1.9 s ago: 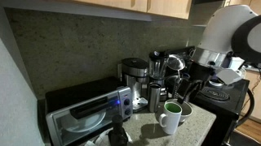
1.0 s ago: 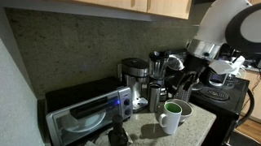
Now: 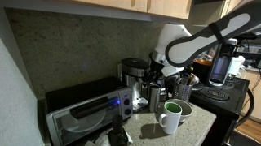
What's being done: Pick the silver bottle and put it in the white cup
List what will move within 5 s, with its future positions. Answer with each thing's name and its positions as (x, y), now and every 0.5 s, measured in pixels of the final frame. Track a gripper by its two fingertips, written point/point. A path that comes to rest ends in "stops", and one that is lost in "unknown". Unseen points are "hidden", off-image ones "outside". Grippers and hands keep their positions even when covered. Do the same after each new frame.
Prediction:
gripper: (155, 82)/(145, 86) (149, 79)/(139, 82) (152, 80)/(143, 84) (160, 78)/(150, 82) (173, 80)/(164, 86) (181, 79)/(171, 85) (176, 84)/(164, 88) (170, 84)/(158, 86) (167, 81)/(155, 83) (167, 82)/(154, 84) (167, 87)/(155, 89)

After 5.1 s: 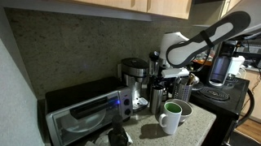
silver bottle: (157, 99) (158, 99) (160, 99) (160, 94) (158, 85) (163, 79) (169, 79) (173, 82) (177, 85) (180, 88) (181, 92)
gripper: (168, 88)/(156, 89) (168, 92)/(162, 93) (167, 94)/(166, 94) (166, 92)/(165, 92) (164, 79)/(163, 79) (168, 73)/(167, 73) (179, 72)/(178, 72) (182, 76)/(181, 76) (183, 78)/(182, 79) (185, 80)/(185, 80) (186, 83)/(185, 83)

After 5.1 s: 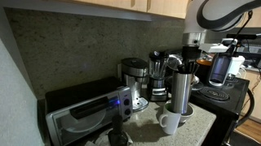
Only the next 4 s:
silver bottle: (181, 92) (177, 92) (173, 94) (176, 96) (179, 97) stops
gripper: (186, 83)/(185, 84) (182, 83)/(181, 84) (179, 84)/(178, 84) (181, 87)/(180, 87) (184, 87)/(184, 88) (188, 86)/(183, 89) (193, 82)/(183, 88) (195, 73)/(186, 77) (195, 63)/(185, 65)

